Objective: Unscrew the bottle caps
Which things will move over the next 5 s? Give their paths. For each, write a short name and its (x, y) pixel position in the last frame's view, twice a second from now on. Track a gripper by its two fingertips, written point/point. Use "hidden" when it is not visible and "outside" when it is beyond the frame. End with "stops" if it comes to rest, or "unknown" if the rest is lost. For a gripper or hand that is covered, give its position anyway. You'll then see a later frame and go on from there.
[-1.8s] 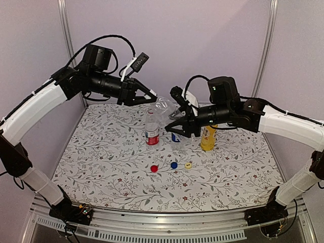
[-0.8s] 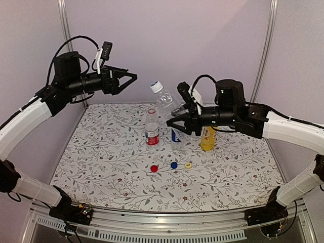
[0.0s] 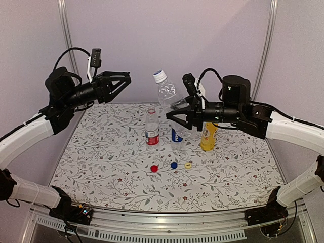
clear plastic bottle: (176, 109) (169, 116) (168, 118) (168, 118) (170, 112) (175, 105) (173, 114) (175, 120) (176, 123) (177, 121) (176, 110)
white bottle cap with blue top: (159, 76) (152, 87) (151, 90) (151, 91) (155, 82) (161, 77) (158, 86) (159, 92) (160, 94) (160, 93) (162, 81)
robot's left gripper: (128, 75)/(130, 80) (146, 74)/(144, 83) (154, 81)/(151, 89) (155, 82)/(153, 86) (159, 75)/(159, 79) (162, 71)/(168, 71) (162, 72)/(168, 78) (164, 80)/(158, 91) (163, 86)/(158, 94) (164, 90)/(160, 96) (165, 79)/(164, 82)
robot's right gripper: (167, 116)/(170, 108) (162, 125)/(163, 117) (161, 129)/(161, 120) (161, 129)/(161, 120) (162, 120)/(165, 113) (167, 112)/(172, 105) (165, 123)/(169, 115) (167, 133)/(166, 124) (170, 133)/(168, 124) (171, 133)/(168, 125) (167, 119)/(169, 111)

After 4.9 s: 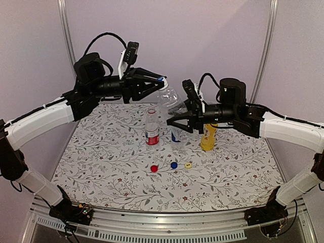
clear plastic bottle: (176, 111) (176, 99) (176, 110) (176, 119) (176, 120) (176, 113) (179, 103) (180, 104) (179, 112) stops
white bottle cap with blue top: (162, 83) (166, 71) (165, 81) (165, 90) (165, 89) (166, 83) (168, 73) (168, 75) (166, 82) (167, 86) (168, 83)
robot's left gripper: (165, 80)/(164, 84) (167, 68)/(173, 69) (164, 70)/(174, 75) (164, 71)/(162, 79) (168, 80)/(165, 86) (169, 82)/(167, 85) (171, 65)/(176, 66) (167, 73)/(182, 77) (164, 70)/(166, 78) (168, 78)/(165, 86) (169, 80)/(167, 84)
robot's right gripper: (168, 121)/(169, 113) (166, 105)/(172, 99) (170, 120)/(173, 114) (171, 129)/(169, 122) (171, 128)/(169, 121) (170, 125)/(169, 119) (171, 104)/(175, 99) (172, 109)/(176, 104) (171, 121)/(171, 114) (173, 126)/(171, 118) (173, 125)/(171, 117)

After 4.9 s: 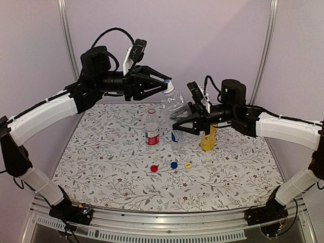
clear plastic bottle: (179, 116) (178, 103) (176, 103) (175, 109) (174, 115) (174, 116) (173, 114) (175, 107) (176, 105) (175, 111) (174, 118)
white bottle cap with blue top: (168, 86) (169, 72) (167, 75) (164, 80) (163, 85) (163, 86) (163, 84) (165, 78) (166, 78) (164, 83) (161, 88)
robot's left gripper: (169, 80)/(166, 85) (171, 73)/(172, 75) (168, 68)/(178, 69) (156, 69)/(168, 74) (158, 73)/(158, 84) (165, 80)/(161, 89) (166, 84)/(164, 89) (167, 73)/(171, 74) (165, 75)/(176, 78) (154, 66)/(161, 72) (163, 78)/(159, 88)
robot's right gripper: (173, 126)/(171, 118) (170, 114)/(172, 107) (168, 107)/(173, 101) (168, 117)/(171, 110) (167, 124)/(168, 116) (167, 129)/(166, 121) (167, 128)/(166, 121) (167, 113)/(170, 106) (168, 113)/(171, 107) (167, 120)/(168, 113) (167, 128)/(166, 120)

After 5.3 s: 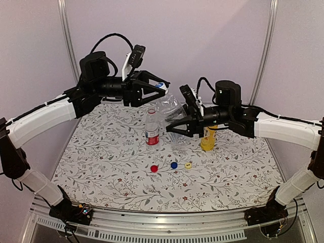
clear plastic bottle: (173, 118) (173, 118) (173, 118) (174, 108) (174, 106) (174, 110) (173, 116) (172, 120) (173, 116) (175, 105) (174, 107)
white bottle cap with blue top: (161, 89) (161, 89) (161, 89) (162, 79) (162, 78) (161, 82) (159, 87) (158, 92) (159, 87) (161, 78) (160, 80)
robot's left gripper: (167, 85)/(164, 92) (166, 84)/(163, 90) (165, 82)/(163, 87) (164, 73)/(168, 74) (157, 72)/(168, 74) (152, 65)/(156, 71) (162, 80)/(156, 91) (161, 87)/(157, 94) (162, 79)/(162, 82) (159, 74)/(166, 74) (155, 73)/(168, 75)
robot's right gripper: (167, 128)/(166, 121) (167, 129)/(166, 121) (167, 128)/(166, 120) (166, 113)/(169, 107) (166, 113)/(169, 107) (165, 120)/(166, 113) (166, 131)/(164, 123) (166, 133)/(164, 124) (165, 122)/(166, 114) (167, 113)/(170, 106) (166, 115)/(169, 109)

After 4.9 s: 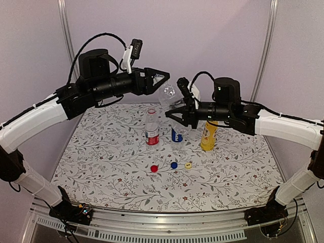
clear plastic bottle: (174, 106) (171, 116) (172, 119) (172, 119) (171, 119) (172, 114) (175, 103) (175, 105) (172, 111) (171, 116) (171, 117)
white bottle cap with blue top: (160, 79) (157, 87) (157, 89) (158, 89) (158, 90) (159, 85) (161, 76) (161, 78) (158, 81) (157, 86) (157, 87)
robot's left gripper: (155, 74)/(168, 75) (152, 68)/(153, 78) (159, 82)/(153, 93) (160, 84)/(154, 92) (160, 85)/(156, 92) (160, 78)/(160, 81) (162, 72)/(167, 72) (158, 74)/(171, 76) (150, 66)/(152, 73) (160, 80)/(154, 91) (160, 83)/(155, 90)
robot's right gripper: (166, 114)/(169, 108) (165, 125)/(165, 118) (166, 130)/(164, 122) (166, 130)/(164, 122) (166, 131)/(164, 123) (164, 121)/(166, 114) (167, 111)/(170, 104) (167, 112)/(171, 105) (165, 120)/(166, 113) (165, 127)/(164, 119) (165, 128)/(164, 120)

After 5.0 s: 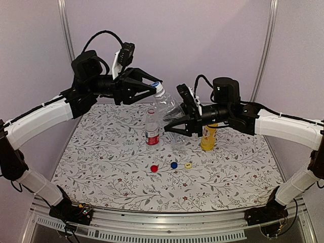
clear plastic bottle: (171, 117) (172, 112) (174, 104) (174, 105) (175, 106) (175, 107) (174, 111) (173, 116) (173, 117) (174, 113) (174, 112)
white bottle cap with blue top: (157, 87) (158, 82) (159, 76) (159, 77) (160, 77) (160, 78) (159, 81) (159, 85) (159, 86) (159, 76) (139, 70)
robot's left gripper: (160, 83)/(155, 90) (159, 77)/(159, 79) (159, 73)/(163, 73) (158, 75)/(162, 74) (159, 73)/(166, 72) (155, 71)/(167, 72) (153, 68)/(154, 75) (163, 77)/(155, 89) (162, 82)/(157, 88) (162, 78)/(160, 81) (142, 59)/(143, 61)
robot's right gripper: (165, 128)/(164, 120) (164, 120)/(165, 113) (166, 112)/(170, 105) (168, 113)/(172, 106) (167, 115)/(170, 108) (167, 116)/(169, 109) (166, 120)/(167, 113) (167, 126)/(166, 118) (167, 127)/(166, 119) (167, 125)/(166, 117) (166, 122)/(167, 115)

